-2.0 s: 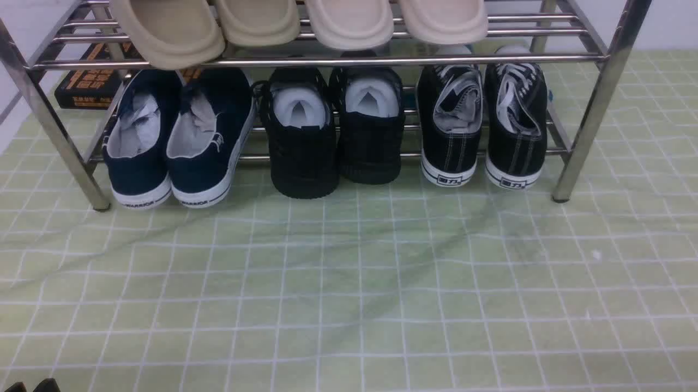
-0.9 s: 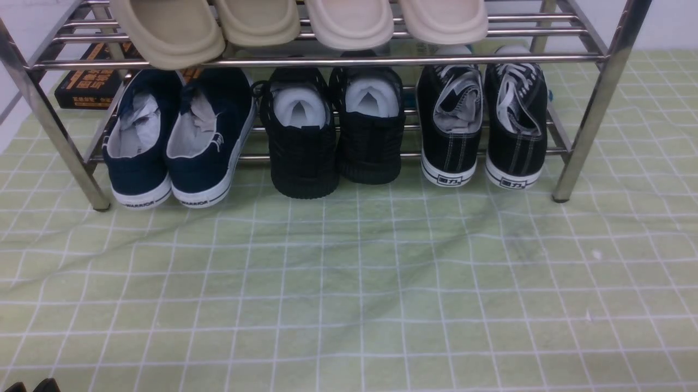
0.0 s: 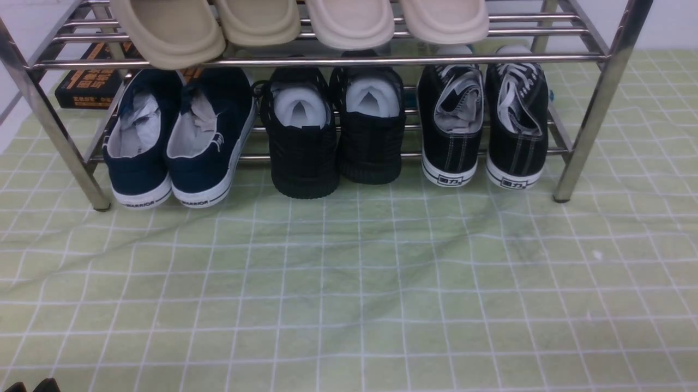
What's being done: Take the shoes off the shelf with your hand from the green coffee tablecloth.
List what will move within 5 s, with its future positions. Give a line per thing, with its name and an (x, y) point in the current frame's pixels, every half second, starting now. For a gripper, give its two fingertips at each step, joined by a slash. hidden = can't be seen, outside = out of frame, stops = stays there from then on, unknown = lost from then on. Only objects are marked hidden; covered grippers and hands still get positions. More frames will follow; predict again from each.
black canvas sneaker with white laces: (450, 118) (450, 118) (450, 118) (450, 118) (451, 119) (453, 121) (480, 134) (521, 243) (446, 285) (415, 284) (413, 291)
robot's right gripper: outside (695, 368)/(696, 368) (554, 251)/(555, 251) (448, 136)/(472, 130) (423, 134)/(454, 124) (441, 144)/(443, 144) (472, 140)/(474, 139) (502, 253)/(505, 253) (424, 316)/(427, 314) (388, 323)/(391, 321) (366, 329)/(407, 315)

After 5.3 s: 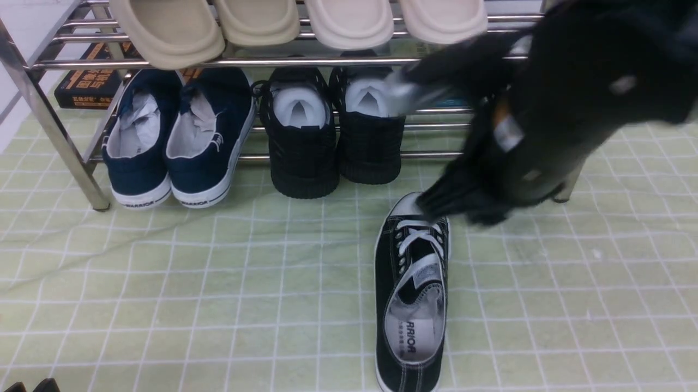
black canvas sneaker with white laces: (519, 120) (519, 120) (519, 121) (520, 123) (548, 156) (520, 240) (512, 265) (500, 270) (491, 277) stops
robot's right gripper: (461, 217)/(490, 204) (536, 127)/(543, 126) (480, 124)/(512, 117) (488, 138)/(500, 135) (531, 155)/(533, 154) (499, 285)/(501, 284) (498, 286)/(500, 285) (482, 272)/(488, 270) (480, 308)/(522, 296) (631, 243)/(639, 239) outside

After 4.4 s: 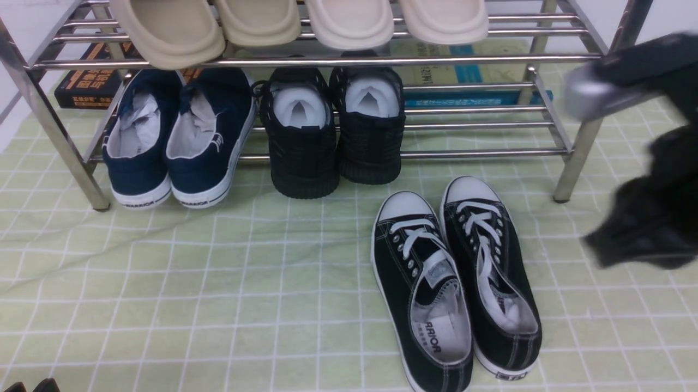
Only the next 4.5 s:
robot's right gripper: (597, 248)/(613, 241) outside (695, 341)/(695, 341) (695, 340)/(695, 340) (694, 341)/(696, 339) outside outside outside stops

